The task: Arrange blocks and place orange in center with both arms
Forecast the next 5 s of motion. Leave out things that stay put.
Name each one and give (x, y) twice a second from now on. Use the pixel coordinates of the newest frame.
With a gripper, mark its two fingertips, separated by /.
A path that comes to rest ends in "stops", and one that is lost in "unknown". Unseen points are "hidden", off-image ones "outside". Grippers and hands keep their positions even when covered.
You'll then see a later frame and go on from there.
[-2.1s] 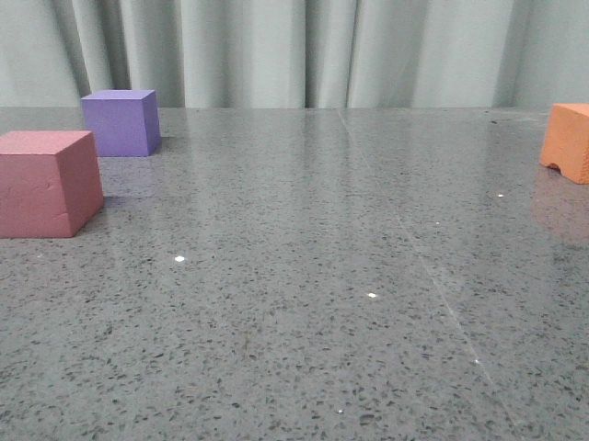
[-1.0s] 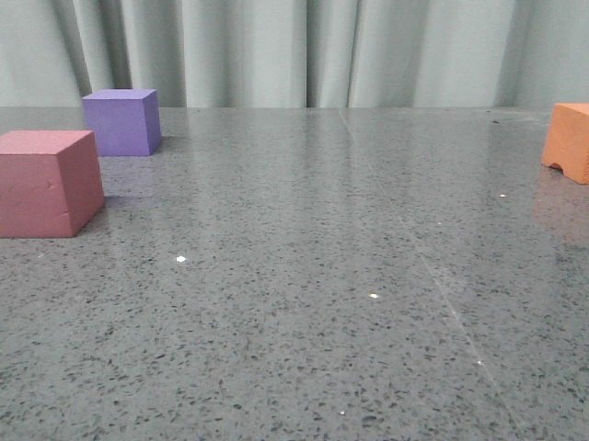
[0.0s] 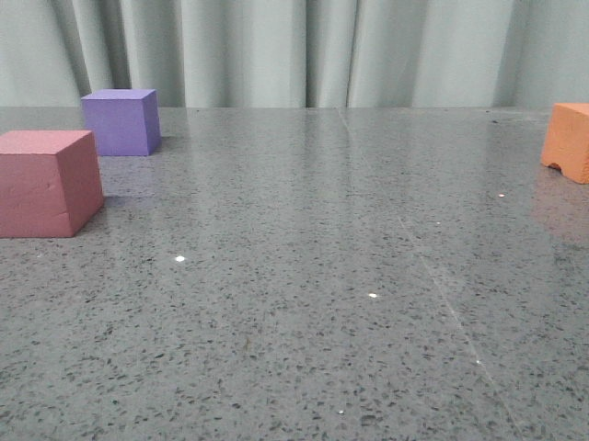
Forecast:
orange block: (573, 143) (573, 143) (573, 143) (573, 143) (570, 143) (534, 105) (415, 89) (306, 112) (281, 145) stops
right gripper: outside outside (583, 23)/(587, 25) (560, 81)/(587, 83) (548, 135)/(587, 134) (502, 104)/(561, 97) (375, 88)/(448, 78) (266, 110)/(342, 105) (236, 137)/(322, 139) (223, 93)/(318, 96) outside

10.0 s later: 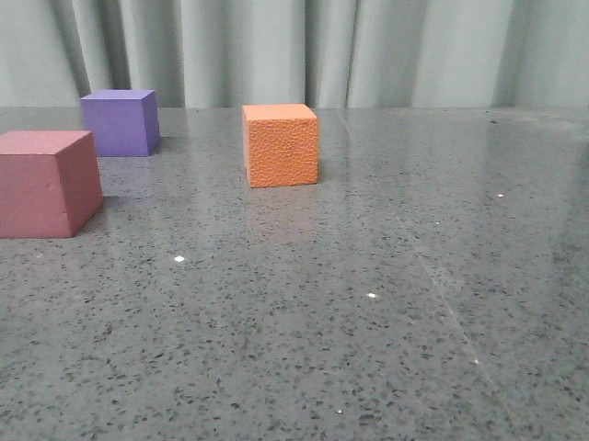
orange block: (281, 145) (281, 145) (281, 145) (281, 145) (281, 145) (281, 145) (281, 145) (281, 145) (277, 144) (261, 88) (171, 20)
left gripper: outside outside outside outside outside (215, 31)/(315, 11) (222, 77)/(318, 71) (227, 127)/(321, 122) (235, 141)/(316, 139) (241, 137)/(310, 140) outside

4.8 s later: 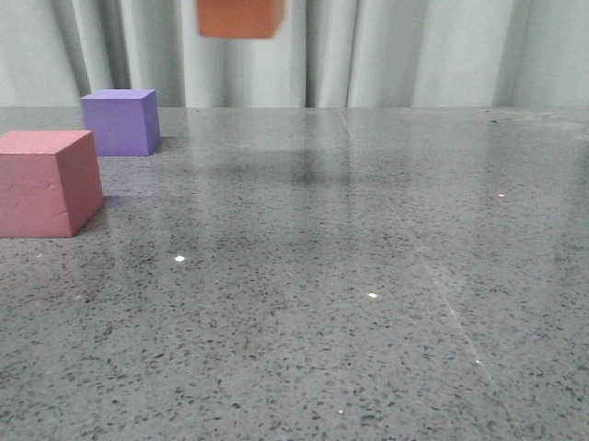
orange block: (240, 5) (69, 43) (80, 92) (91, 140) (94, 143) stops
left gripper: outside (22, 29)/(110, 36) (35, 79)/(120, 85) (49, 128)/(129, 135) (49, 127)/(144, 129) (27, 62)/(132, 50) outside outside outside outside outside

